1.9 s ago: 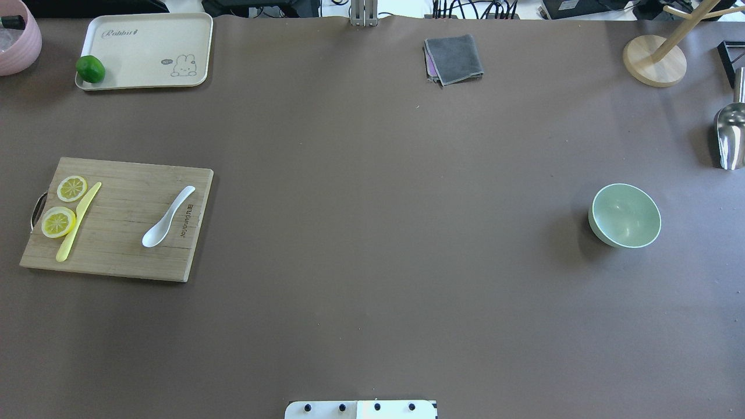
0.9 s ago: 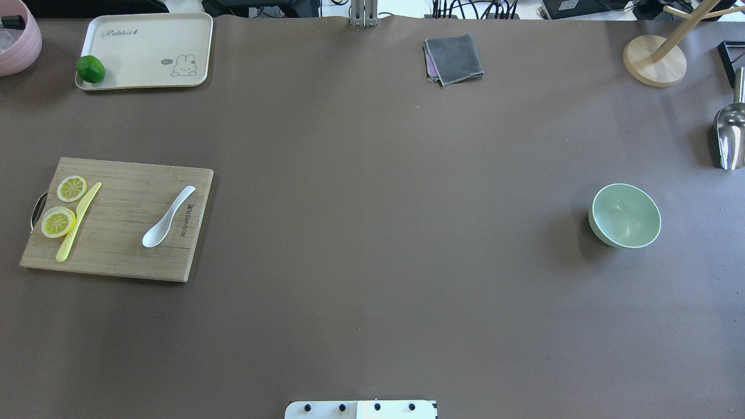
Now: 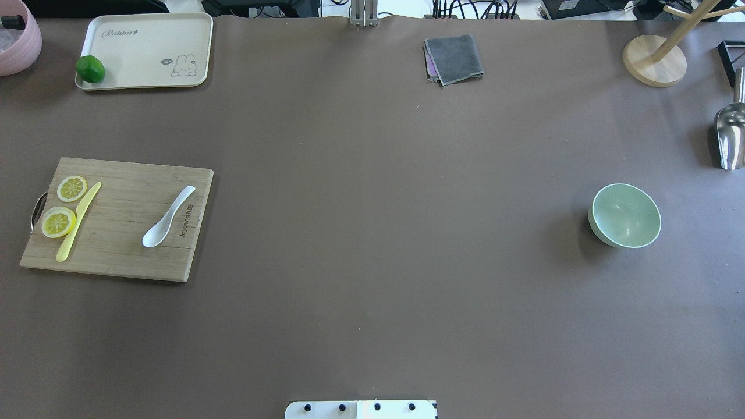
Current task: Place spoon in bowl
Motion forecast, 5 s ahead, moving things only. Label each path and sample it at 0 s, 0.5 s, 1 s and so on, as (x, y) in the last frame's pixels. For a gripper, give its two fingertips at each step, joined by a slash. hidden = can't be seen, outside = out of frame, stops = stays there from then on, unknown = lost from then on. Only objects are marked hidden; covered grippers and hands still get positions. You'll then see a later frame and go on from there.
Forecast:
white ceramic spoon: (168, 218) (168, 218) (168, 218) (168, 218) (168, 218) (168, 218) (168, 218) (168, 218) (168, 218) (181, 216) (202, 213)
light green bowl: (625, 216) (625, 216) (625, 216) (625, 216) (625, 216) (625, 216) (625, 216) (586, 216) (509, 215) (451, 221) (405, 233)
robot's left gripper: outside outside outside (1, 166)/(42, 174) (68, 171)/(108, 178) (77, 170)/(117, 177) (78, 169)/(118, 175) (93, 176)/(134, 183) (145, 199)/(178, 208) (170, 211)/(189, 217) (180, 211)/(182, 212)
robot's right gripper: outside outside outside (727, 192)/outside (676, 198)/(710, 188) (649, 205)/(677, 195) (644, 212)/(662, 206) (645, 210)/(646, 210) (558, 205)/(560, 205) (458, 227)/(460, 227) (415, 248)/(417, 248)

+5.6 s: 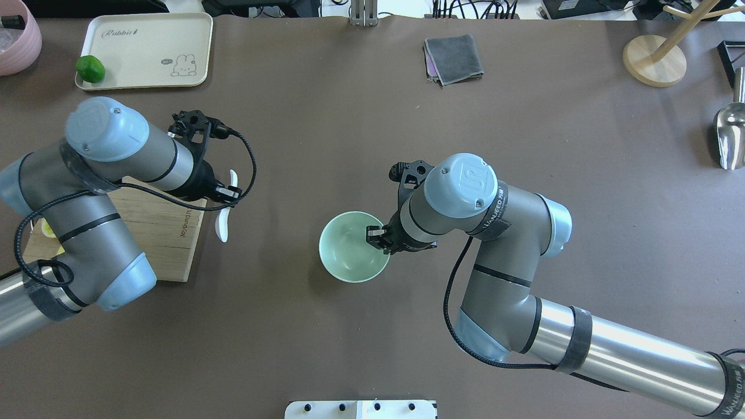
white ceramic spoon: (226, 210) (307, 233) (336, 252) (353, 264) stops
robot's left gripper: (234, 201)/(236, 202) (311, 221)/(314, 222) (357, 249)/(360, 249) (326, 213)/(367, 219) (230, 160)/(269, 168) (61, 131)/(99, 147) outside outside outside stops
robot's right gripper: (385, 250)/(388, 250) (396, 224)/(419, 226) (470, 208)/(512, 212) (490, 205)/(532, 209) (556, 180)/(598, 183) (703, 175)/(744, 168) outside outside outside outside outside

